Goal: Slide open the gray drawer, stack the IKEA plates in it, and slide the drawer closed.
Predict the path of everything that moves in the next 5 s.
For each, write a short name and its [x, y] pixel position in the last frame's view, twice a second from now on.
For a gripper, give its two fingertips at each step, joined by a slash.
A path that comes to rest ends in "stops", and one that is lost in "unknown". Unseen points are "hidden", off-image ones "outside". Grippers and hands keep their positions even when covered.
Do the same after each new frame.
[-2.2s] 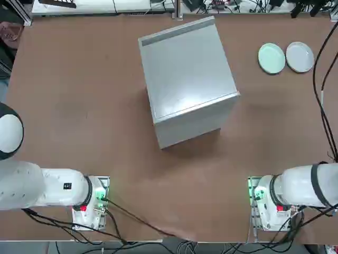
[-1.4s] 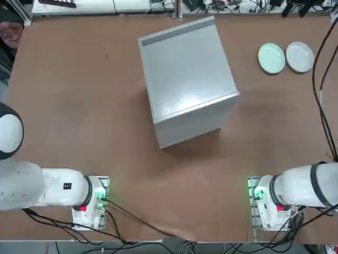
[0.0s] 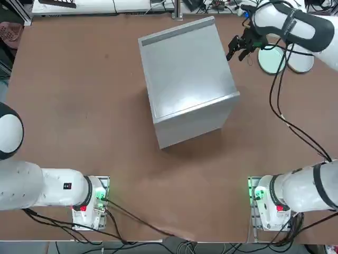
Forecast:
gray wooden drawer: hidden hidden hidden hidden hidden hidden hidden [210, 74] [216, 72] [228, 69] [240, 66]
right gripper: [228, 60]/[240, 60] [225, 60]/[236, 62] [224, 60]/[235, 62] [224, 60]/[235, 62] [225, 61]/[236, 63] [226, 62]/[236, 64] [227, 63]/[236, 66] [229, 63]/[238, 67] [237, 61]/[246, 66] [249, 58]/[257, 62] [261, 54]/[269, 59]

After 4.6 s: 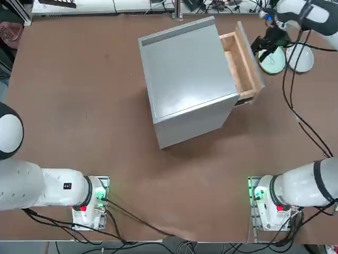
gray wooden drawer: [231, 68] [243, 65] stops
right gripper: [252, 57]/[260, 61] [264, 53]/[273, 58] [265, 52]/[273, 57] [284, 30]/[297, 29] [295, 30]/[308, 33] [288, 41]/[299, 49] [282, 55]/[292, 64] [280, 63]/[289, 72] [280, 66]/[286, 72] [280, 67]/[283, 71] [282, 61]/[284, 63]

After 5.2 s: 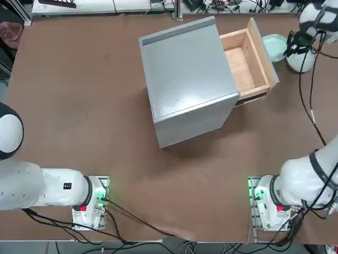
mint green plate: [274, 48] [287, 28] [279, 17] [263, 30] [246, 49] [232, 66] [226, 74] stops
right gripper: [284, 54]/[286, 56] [302, 31]/[306, 33] [294, 21]/[299, 23] [278, 29]/[283, 31] [261, 43]/[265, 44] [244, 55]/[249, 55] [246, 49]/[257, 49] [274, 30]/[292, 29] [303, 32]/[320, 36] [309, 50]/[323, 58] [306, 58]/[318, 67]

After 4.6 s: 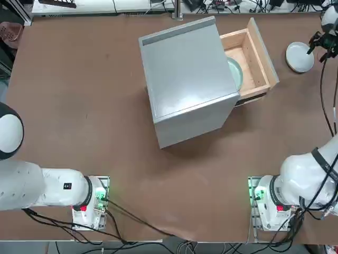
white plate: [300, 57] [300, 57] [300, 57] [300, 57] [300, 58] [300, 58] [298, 53] [300, 38] [290, 20] [276, 19] [258, 40]
right gripper: [308, 53]/[321, 62] [306, 59]/[317, 69] [304, 65]/[314, 74] [304, 66]/[314, 75] [306, 67]/[312, 72] [307, 67]/[310, 70] [307, 61]/[310, 64] [312, 44]/[316, 46] [304, 24]/[308, 26] [290, 20]/[295, 22] [272, 35]/[277, 36]

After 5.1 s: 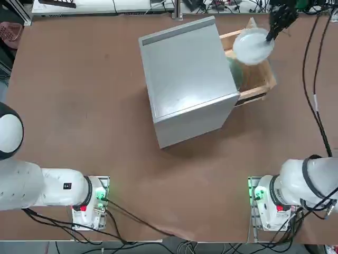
gray wooden drawer: [245, 65] [245, 65] [245, 65] [245, 65] [245, 65] [245, 65] [245, 65] [237, 66] [222, 71] [211, 73] hidden
white plate: [253, 47] [239, 55] [230, 60] [224, 65] [224, 67] [224, 67] [224, 67] [224, 67] hidden hidden hidden
right gripper: [267, 40]/[272, 41] [251, 47]/[257, 47] [242, 47]/[253, 47] [238, 43]/[253, 43] [257, 34]/[273, 33] [271, 40]/[280, 39] [269, 47]/[273, 46] [257, 52]/[261, 52] [242, 58]/[245, 57] [231, 63]/[234, 63] [227, 65]/[231, 65]

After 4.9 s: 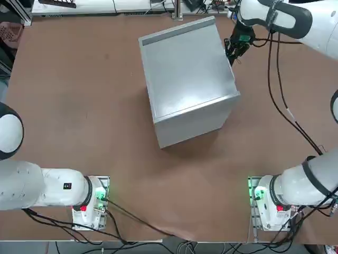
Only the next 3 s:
right gripper: [228, 65]/[231, 65] [226, 65]/[229, 65] [240, 47]/[248, 46] [255, 29]/[267, 27] [265, 14]/[282, 12] [276, 12]/[294, 10] [282, 17]/[301, 15]

